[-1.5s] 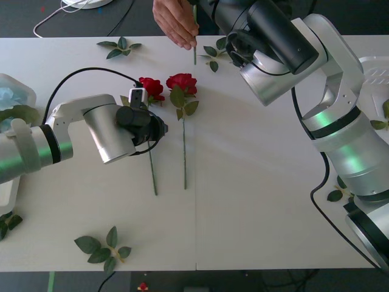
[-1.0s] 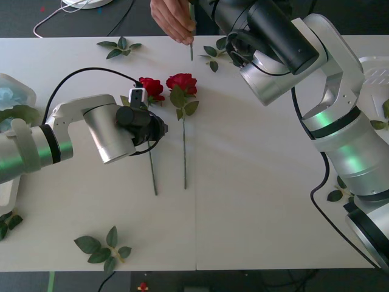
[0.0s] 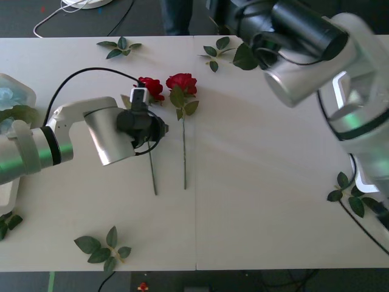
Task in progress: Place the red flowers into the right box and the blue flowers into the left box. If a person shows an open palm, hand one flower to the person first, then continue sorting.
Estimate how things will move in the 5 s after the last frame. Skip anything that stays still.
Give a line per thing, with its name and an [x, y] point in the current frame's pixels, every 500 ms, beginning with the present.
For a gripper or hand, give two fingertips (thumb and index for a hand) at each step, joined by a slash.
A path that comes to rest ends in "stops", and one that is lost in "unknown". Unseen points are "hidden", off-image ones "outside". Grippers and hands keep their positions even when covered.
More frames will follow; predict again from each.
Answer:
red rose: [148, 131] [150, 132] [152, 133] [140, 119] [120, 72] [150, 51] [188, 54] [214, 60] [240, 66] [246, 67] [246, 66]
left gripper: [142, 129]/[160, 129] [144, 129]/[157, 129] [146, 128]/[154, 129] [133, 109]/[139, 110] [114, 52]/[119, 54] [154, 11]/[158, 14] [199, 4]/[202, 8] [227, 9]/[230, 13] [255, 14]/[257, 18] [260, 15]/[263, 19] [260, 15]/[263, 19]
right gripper: [208, 6]/[222, 0] [240, 42]/[256, 25] [273, 78]/[290, 50] [298, 114]/[313, 75] [307, 131]/[316, 86] [308, 132]/[317, 86] [294, 129]/[303, 87] [271, 125]/[280, 88] [249, 120]/[257, 90] [228, 114]/[237, 92] [224, 105]/[231, 96]

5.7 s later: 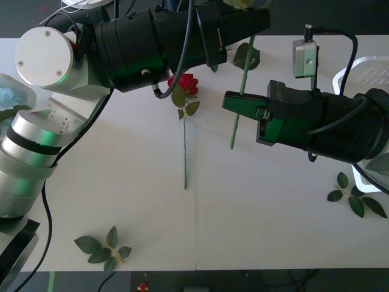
red rose: [246, 66] [246, 64] [290, 41] [281, 24] hidden hidden hidden hidden hidden hidden hidden
left gripper: [255, 16]/[270, 19] [248, 16]/[277, 20] [248, 16]/[278, 20] [248, 16]/[278, 20] [248, 16]/[278, 20] [248, 16]/[278, 20] [248, 16]/[278, 20] [248, 16]/[278, 20] [232, 19]/[261, 23] [161, 21]/[184, 24] [193, 30]/[198, 36]
right gripper: [223, 101]/[229, 98] [223, 99]/[229, 96] [271, 40]/[276, 36] [281, 5]/[286, 2] outside outside outside outside outside [255, 49]/[274, 44] [309, 94]/[323, 62]
human hand: outside [164, 13]/[157, 21] [167, 12]/[160, 19] [170, 10]/[164, 17] [215, 2]/[210, 13] [222, 4]/[215, 13] [215, 1]/[210, 9] outside outside outside outside

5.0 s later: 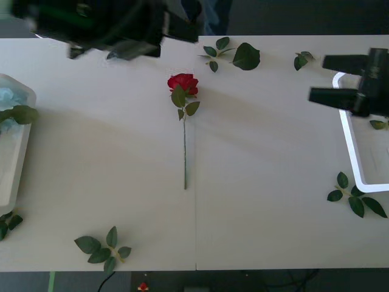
red rose: [184, 128] [184, 128] [184, 128] [184, 128] [184, 128] [184, 128] [184, 128] [191, 128] [184, 124] [185, 92] [187, 83]
left gripper: [193, 30]/[198, 36] [179, 79]/[194, 83] [178, 99]/[196, 103] [177, 118]/[198, 124] [176, 137]/[199, 145] [178, 136]/[198, 142] [180, 134]/[196, 140] [184, 133]/[189, 135] [177, 128]/[182, 131] [174, 108]/[178, 111] [174, 104]/[178, 107]
right gripper: [309, 94]/[323, 62] [320, 133]/[331, 88] [319, 135]/[331, 90] [318, 136]/[330, 91] stops

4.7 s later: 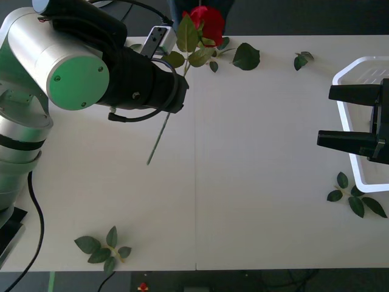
red rose: [185, 79] [188, 85] [209, 83] [228, 72] [250, 64] [251, 66] [250, 67] [249, 67] [248, 66] [248, 65] [251, 62]
left gripper: [172, 100]/[176, 103] [175, 107]/[180, 110] [203, 102]/[207, 106] [236, 59]/[240, 63] [260, 1]/[263, 3] [262, 5]/[266, 9] [262, 9]/[266, 13] [261, 10]/[265, 14] [257, 10]/[269, 14] [250, 12]/[276, 14] [244, 12]/[283, 13]
right gripper: [317, 138]/[329, 92] [317, 138]/[329, 92] [317, 138]/[328, 92] [318, 137]/[328, 92] [326, 128]/[328, 89] [331, 113]/[321, 88] [288, 106]/[277, 84] [250, 102]/[244, 81] [236, 97]/[235, 82] [235, 91]/[236, 83] [236, 81]/[240, 77]
human hand: outside outside outside outside outside [171, 8]/[165, 17] [169, 10]/[164, 19] [169, 11]/[163, 19] [168, 11]/[162, 20] [166, 12]/[160, 20] [164, 12]/[158, 21]

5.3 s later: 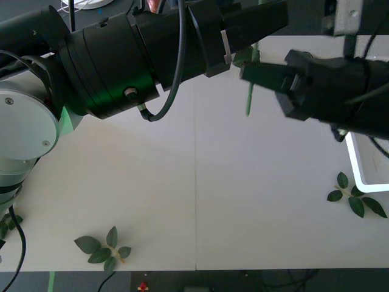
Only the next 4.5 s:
red rose: [255, 58] [330, 35] hidden hidden hidden hidden hidden hidden hidden hidden
left gripper: [241, 13]/[288, 13] [241, 13]/[288, 13] [241, 13]/[288, 13] [241, 13]/[288, 13] [241, 13]/[288, 13] [241, 13]/[288, 13] [238, 12]/[284, 12] [152, 63]/[179, 79] [122, 76]/[145, 103] [92, 88]/[110, 128]
right gripper: [240, 72]/[244, 68] [317, 31]/[322, 27] outside outside outside outside outside [319, 49]/[331, 46] [330, 90]/[336, 63] [341, 131]/[341, 80]
human hand: [162, 12]/[156, 21] [175, 6]/[170, 15] outside outside outside outside outside outside outside outside

